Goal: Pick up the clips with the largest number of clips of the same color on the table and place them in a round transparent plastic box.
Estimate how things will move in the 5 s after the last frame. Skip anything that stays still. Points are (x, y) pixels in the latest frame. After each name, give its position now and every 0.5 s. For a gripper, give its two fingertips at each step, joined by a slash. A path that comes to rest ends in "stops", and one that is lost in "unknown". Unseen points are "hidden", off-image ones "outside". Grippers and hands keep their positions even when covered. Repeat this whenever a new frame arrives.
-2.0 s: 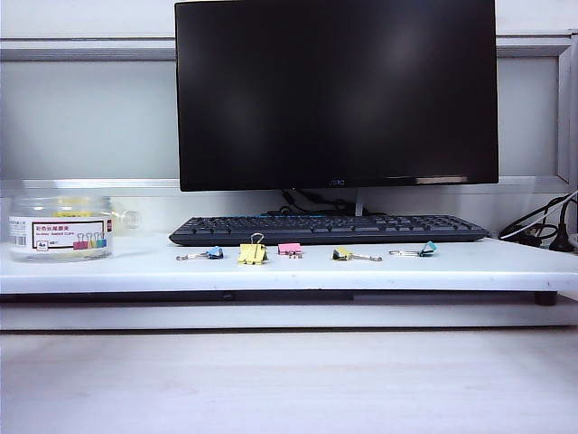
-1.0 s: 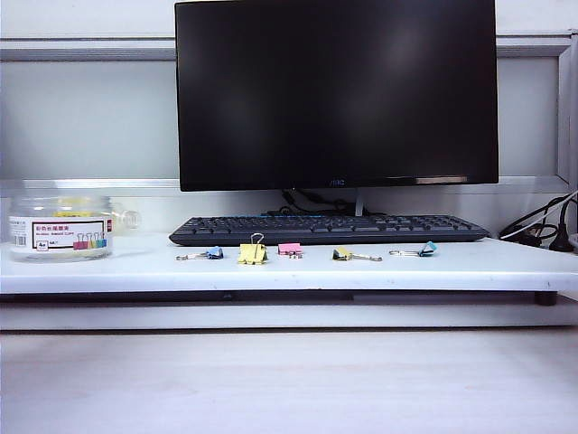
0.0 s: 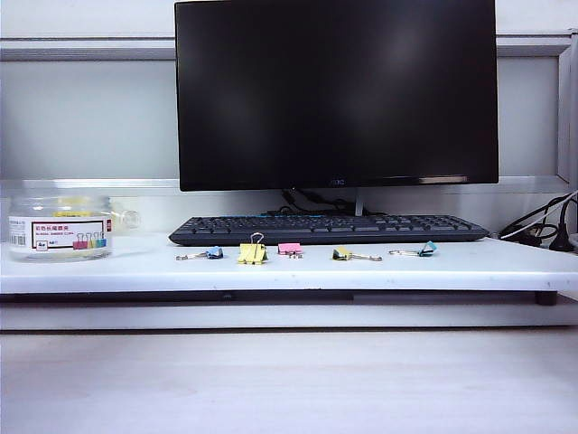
robot's left gripper: outside outside outside/(2, 72) (125, 160)/(157, 135) (197, 204)/(256, 191) (238, 228)/(297, 218) (241, 231)/(292, 230) (235, 232)/(283, 235) (234, 237)/(287, 228) (232, 261)/(290, 255) (231, 254)/(287, 251)

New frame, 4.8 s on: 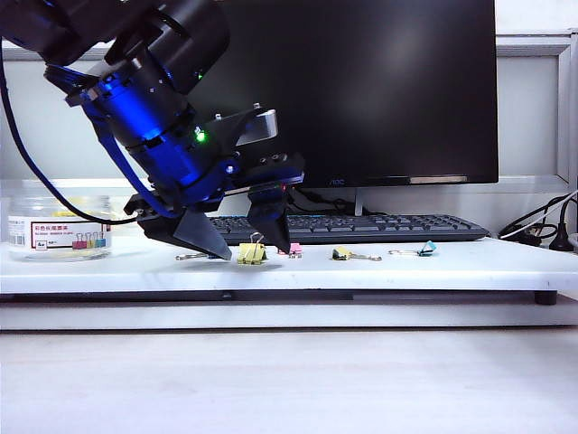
robot's left gripper: (229, 257)/(286, 253) (232, 260)/(289, 257) (245, 263)/(273, 262) (247, 262)/(272, 261) (264, 223)/(289, 222) (255, 240)/(303, 237) (242, 250)/(296, 249) (236, 256)/(292, 259) (240, 253)/(292, 258) (248, 261)/(299, 266) (248, 264)/(292, 268)

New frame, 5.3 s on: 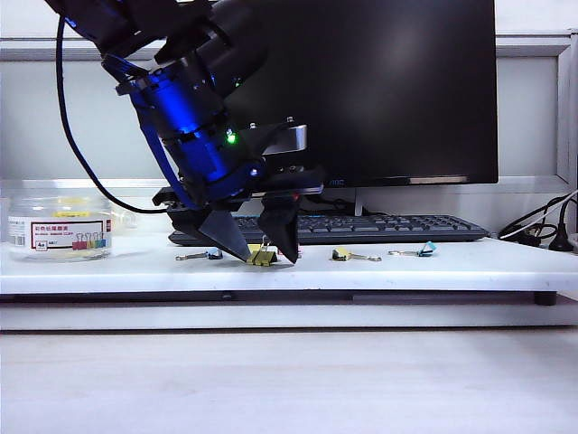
yellow binder clip with raised handle: (263, 254) (264, 255) (268, 256) (268, 256) (264, 256) (254, 232) (133, 149) (74, 151) (60, 175) (46, 237) (43, 250)
robot's left gripper: (246, 265)/(291, 268) (250, 268)/(286, 271) (255, 268)/(282, 270) (261, 268)/(280, 269) (258, 264)/(277, 265) (254, 233)/(272, 234) (152, 160)/(170, 163) (70, 151)/(88, 153) (57, 173)/(74, 177) (47, 179)/(73, 184) (77, 183)/(102, 182)

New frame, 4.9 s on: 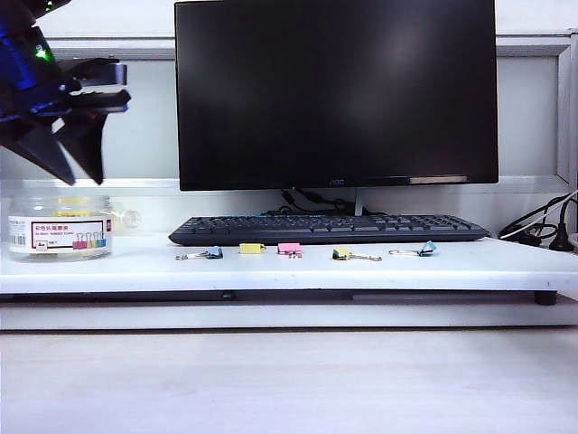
robot's left gripper: (70, 182)/(95, 183) (200, 153)/(223, 145) (288, 175)/(305, 170) (313, 181)/(329, 174) (301, 228)/(322, 228) (300, 226)/(311, 239) (320, 225)/(331, 239) (333, 234)/(343, 248) (337, 243)/(345, 261) (345, 244)/(353, 261) (347, 251)/(353, 264)

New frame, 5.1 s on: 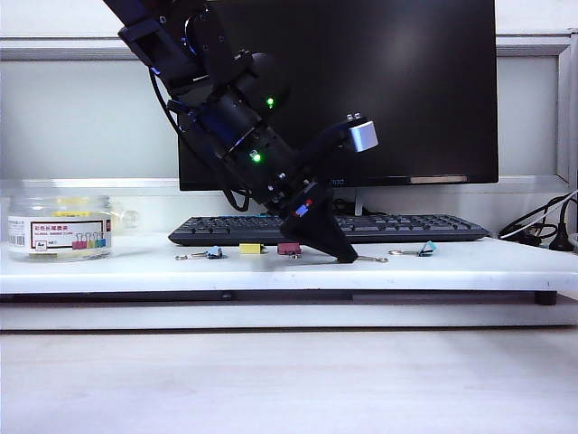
yellow binder clip: (360, 257) (362, 257) (366, 259) (368, 259) (356, 251) (292, 201) (217, 152) (132, 150) (86, 166) (59, 184) (67, 204)
robot's left gripper: (347, 251)/(353, 264) (347, 254)/(353, 265) (350, 259)/(354, 266) (351, 260)/(354, 265) (347, 255)/(351, 260) (305, 194)/(311, 195) (206, 145)/(212, 144) (114, 146)/(121, 144) (74, 157)/(82, 157) (38, 185)/(47, 186) (51, 184)/(67, 184)

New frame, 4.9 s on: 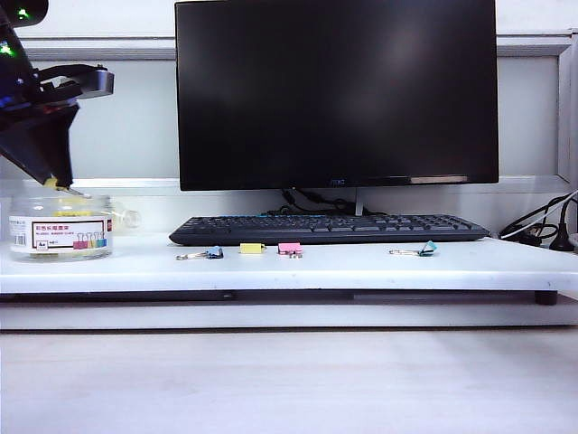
yellow binder clip: (65, 187) (71, 252) stops
robot's left gripper: (49, 185)/(65, 185) (58, 185)/(75, 184) (128, 172)/(146, 167) (191, 165)/(214, 163) (202, 211)/(226, 208) (241, 225)/(267, 225) (229, 220)/(279, 221) (230, 236)/(282, 235) (220, 238)/(270, 236) (237, 247)/(277, 246) (236, 249)/(279, 248)

